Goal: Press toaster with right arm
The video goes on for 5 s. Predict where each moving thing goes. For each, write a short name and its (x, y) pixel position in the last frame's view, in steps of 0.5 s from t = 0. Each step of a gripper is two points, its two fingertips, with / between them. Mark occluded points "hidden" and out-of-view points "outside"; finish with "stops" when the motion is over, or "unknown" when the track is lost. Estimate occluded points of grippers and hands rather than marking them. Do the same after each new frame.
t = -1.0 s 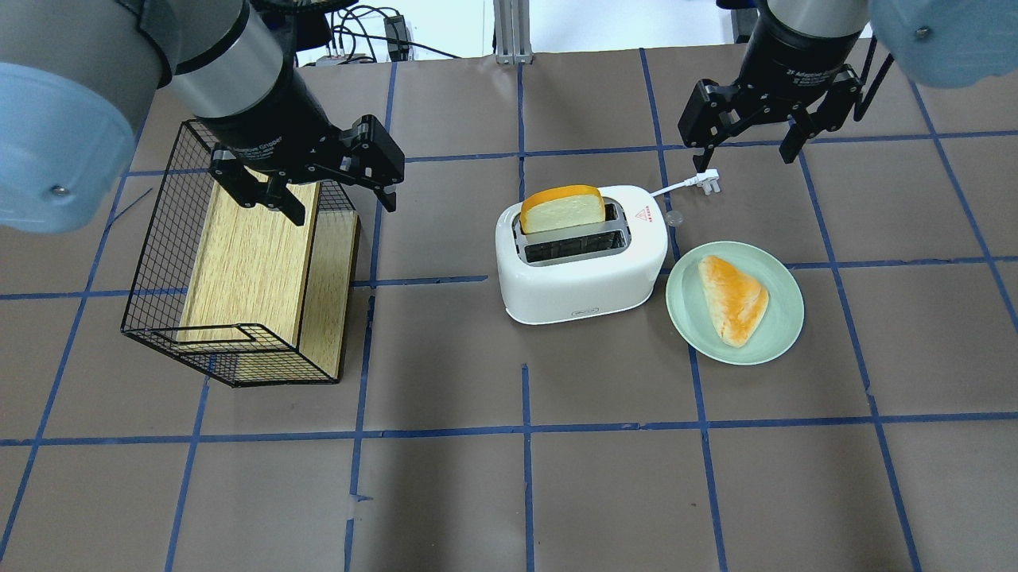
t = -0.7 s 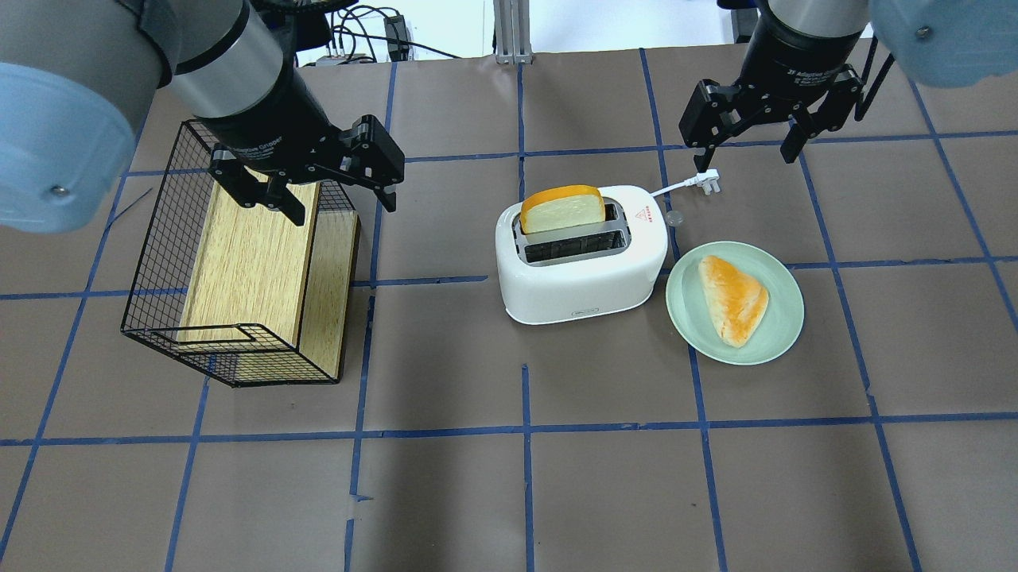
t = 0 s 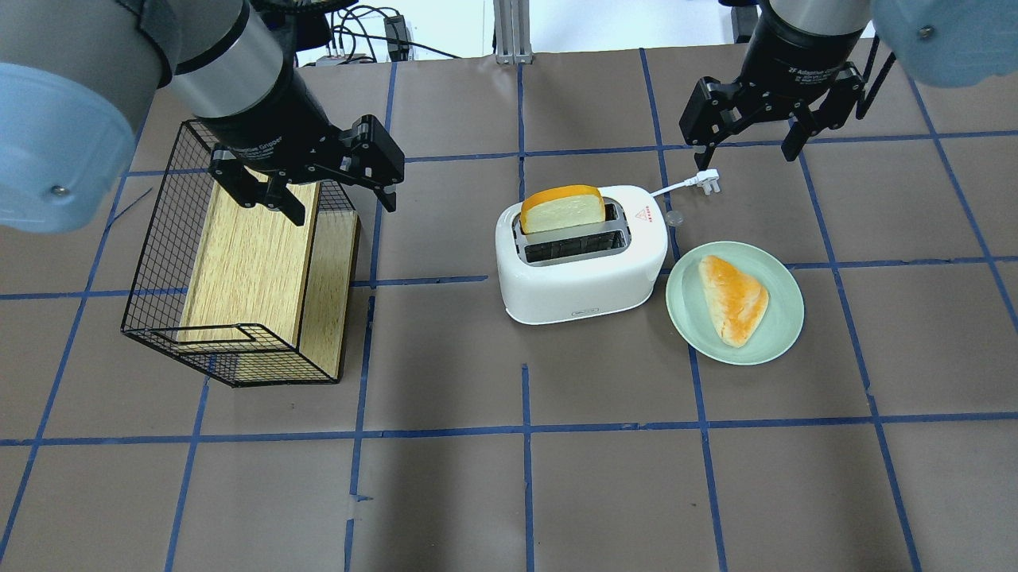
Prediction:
right gripper: (702, 167)/(787, 157) (702, 167)/(787, 157) (702, 167)/(787, 157) (713, 158)/(764, 151) (723, 158)/(730, 159) (712, 173)/(717, 172) (704, 190)/(709, 189) (694, 203)/(700, 202) (684, 215)/(691, 214) (674, 221)/(680, 219) (670, 228)/(676, 226)

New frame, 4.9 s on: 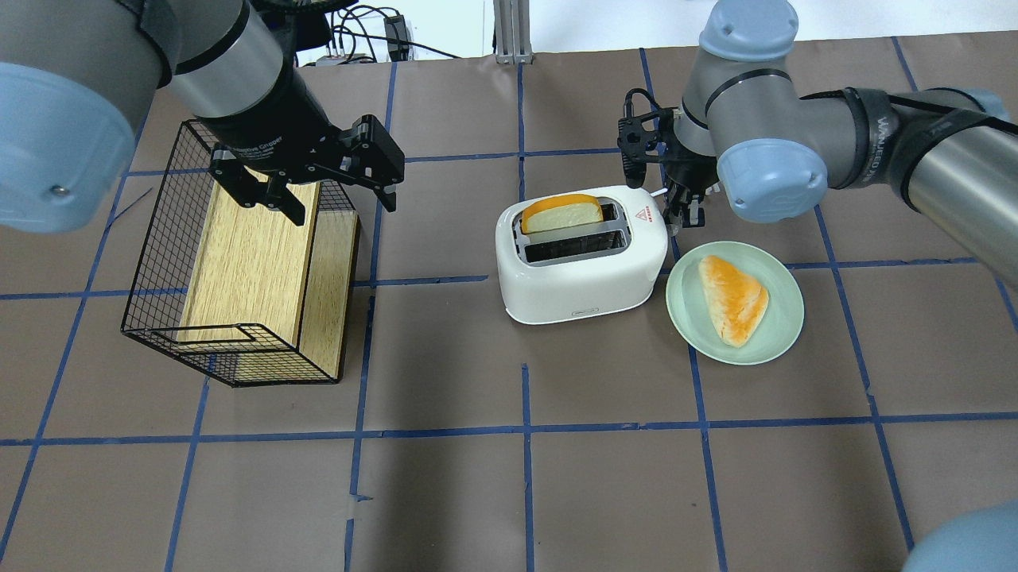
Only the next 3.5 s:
right gripper: (670, 226)/(676, 224) (671, 238)/(678, 237) (673, 247)/(679, 245) (682, 216)/(689, 215) (698, 166)/(705, 167) (722, 129)/(730, 132) (707, 139)/(730, 137) (685, 135)/(761, 129)

